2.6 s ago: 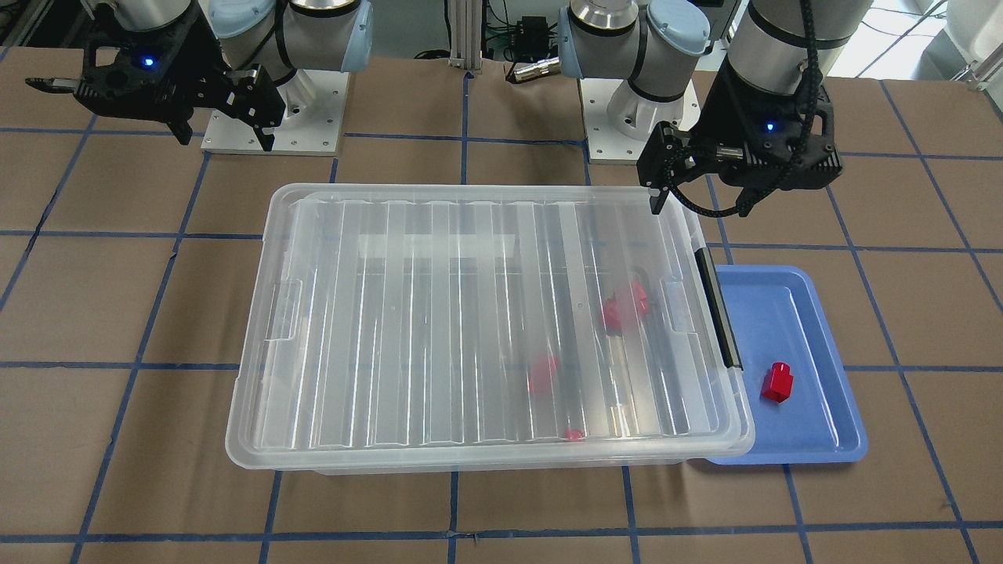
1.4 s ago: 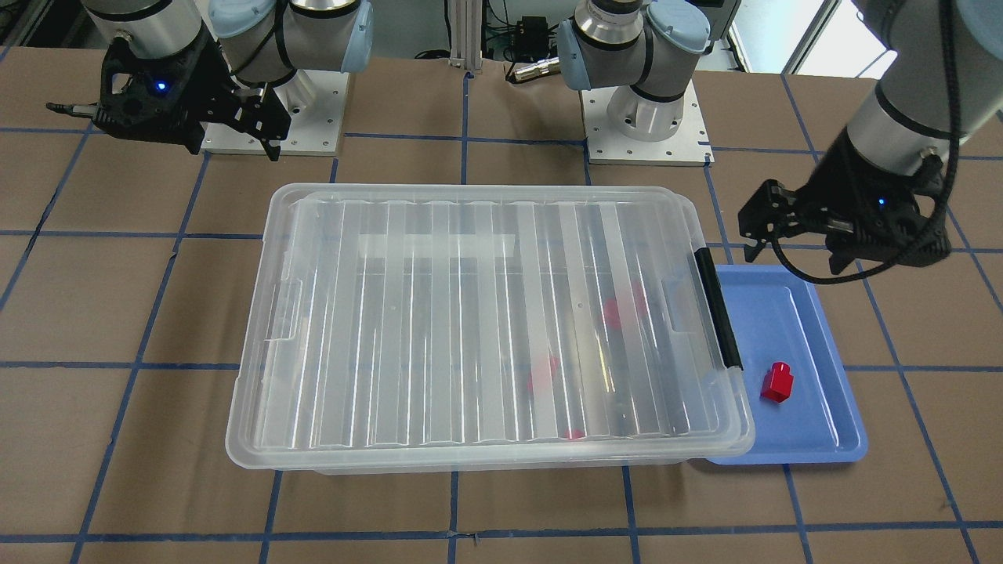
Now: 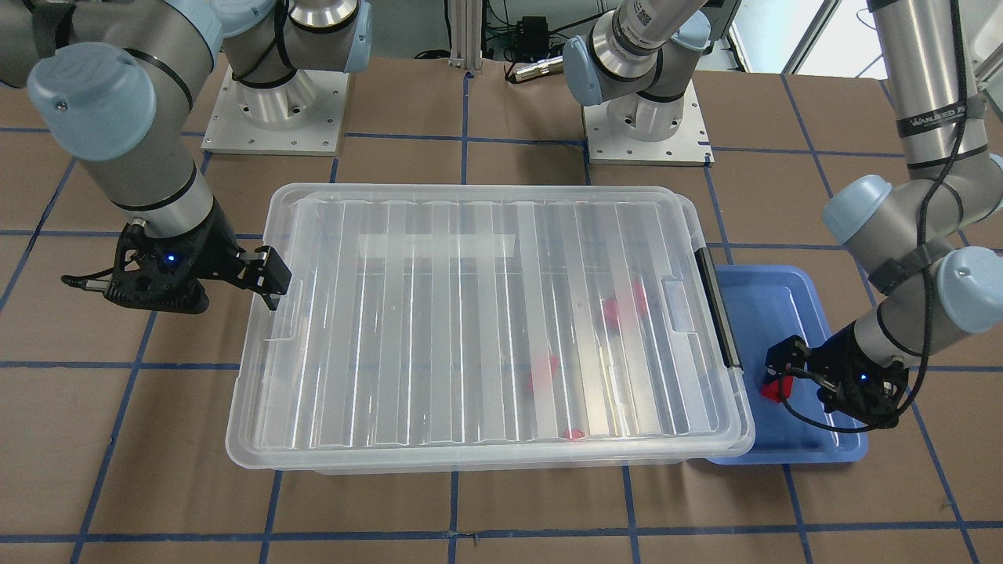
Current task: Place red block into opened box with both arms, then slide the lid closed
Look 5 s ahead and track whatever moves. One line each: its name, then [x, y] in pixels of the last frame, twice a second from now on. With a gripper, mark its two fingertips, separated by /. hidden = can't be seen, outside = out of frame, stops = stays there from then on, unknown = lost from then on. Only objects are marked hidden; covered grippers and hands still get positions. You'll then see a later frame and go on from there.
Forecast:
clear plastic lid: [486, 316] [478, 317] [469, 318] [436, 317] [403, 316] [371, 315] [358, 314] [344, 313] [335, 312] stops
red block: [777, 381] [776, 383] [775, 384] [770, 366] [764, 348] [756, 331] [712, 335] [668, 340] [636, 346] [632, 354] [627, 363]
robot's left gripper: [824, 407]/[769, 380] [799, 399]/[748, 374] [786, 394]/[758, 380] [808, 392]/[787, 382] [831, 361]/[805, 350] [759, 336]/[731, 329] [685, 323]/[659, 319] [657, 340]/[633, 335] [642, 353]/[620, 350] [635, 357]/[614, 355] [639, 369]/[610, 367]
robot's right gripper: [270, 301]/[201, 294] [272, 316]/[204, 309] [255, 323]/[188, 315] [225, 326]/[157, 317] [182, 329]/[111, 322] [142, 327]/[69, 324] [120, 324]/[44, 324] [114, 322]/[36, 324] [104, 321]/[26, 322] [98, 316]/[18, 317] [72, 277]/outside

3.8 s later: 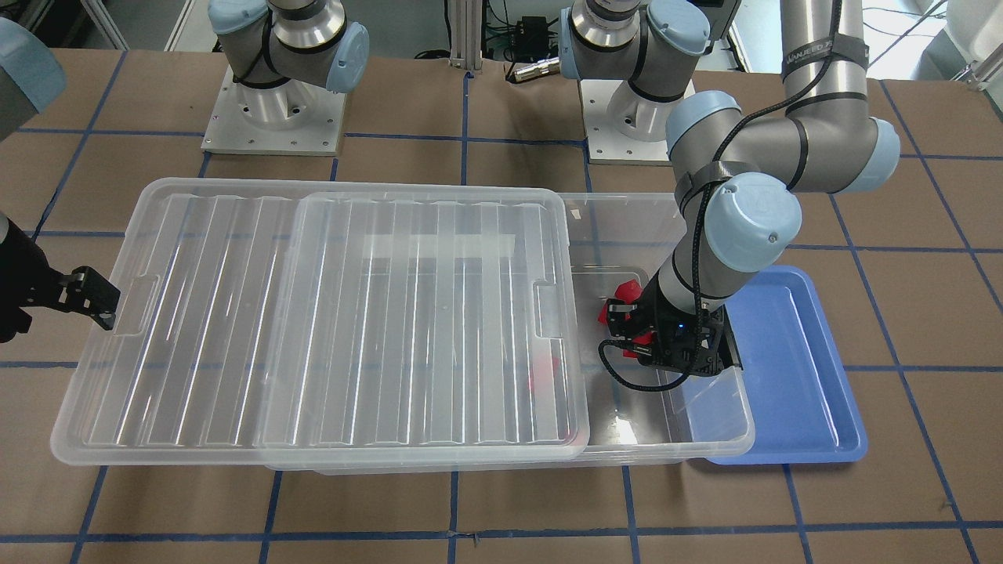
clear plastic lid: [335, 312] [334, 312] [332, 312] [332, 312] [332, 312] [332, 312] [332, 312] [332, 312] [332, 312] [342, 312] [361, 313]
red block: [638, 343] [634, 352] [629, 360] [622, 370] stops
robot's left gripper: [646, 348]/[623, 344] [637, 357]/[615, 355] [633, 361]/[612, 360] [658, 374]/[607, 371] [670, 349]/[609, 345] [693, 299]/[625, 293] [718, 242]/[643, 236] stops
robot's right gripper: [106, 321]/[28, 323] [101, 318]/[23, 319] [81, 294]/outside [62, 258]/outside [72, 256]/outside [79, 255]/outside [87, 262]/[4, 261] [69, 278]/outside [84, 284]/[9, 280] [95, 288]/[21, 285] [122, 291]/[48, 287]

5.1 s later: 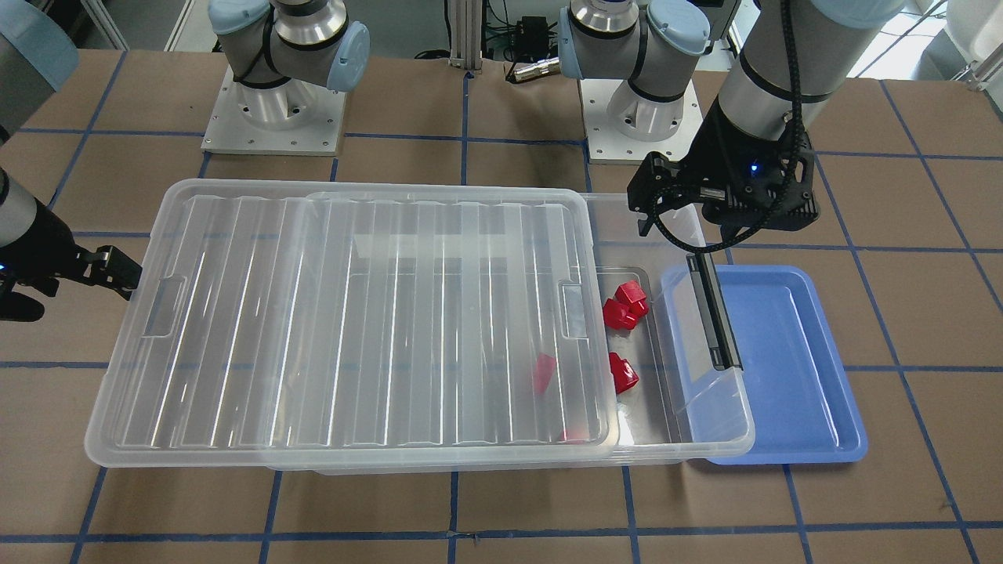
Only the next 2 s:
clear plastic lid: [364, 313] [412, 316] [459, 318] [473, 317] [486, 316]
robot's right gripper: [126, 291]/[53, 287] [178, 297]/[106, 289] [226, 297]/[156, 288] [241, 296]/[171, 287] [242, 292]/[170, 284]

